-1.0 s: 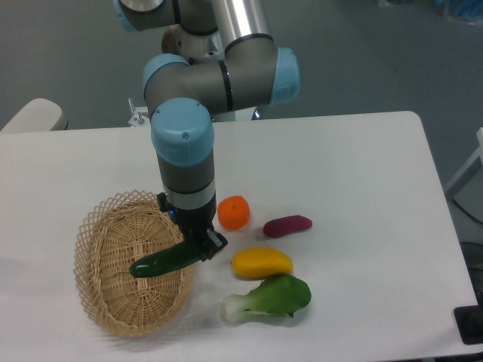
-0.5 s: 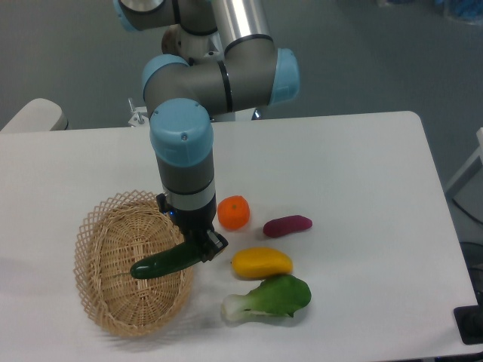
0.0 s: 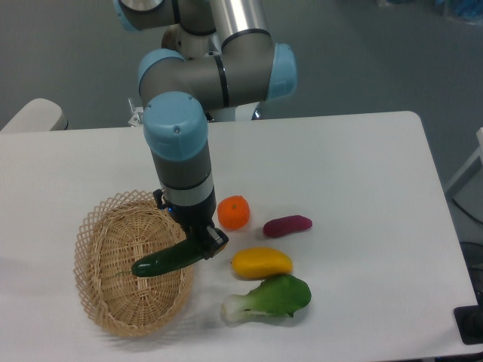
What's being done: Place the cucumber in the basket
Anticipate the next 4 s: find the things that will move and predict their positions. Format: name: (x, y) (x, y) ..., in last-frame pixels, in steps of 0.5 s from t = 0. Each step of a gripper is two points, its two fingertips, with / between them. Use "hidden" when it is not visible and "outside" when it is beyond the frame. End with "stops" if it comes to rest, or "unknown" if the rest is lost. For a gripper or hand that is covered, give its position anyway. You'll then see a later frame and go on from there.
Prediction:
dark green cucumber: (170, 259) (167, 245) (159, 241) (137, 255) (130, 264) (141, 271) (142, 270) (143, 261) (143, 261)
gripper: (204, 251)/(200, 247) (204, 237)/(200, 234) (183, 219)/(177, 217) (156, 237)/(149, 236) (148, 243)/(140, 241) (162, 248)/(132, 241) (196, 272)/(155, 262) (265, 284)/(228, 258) (318, 273)/(294, 236)

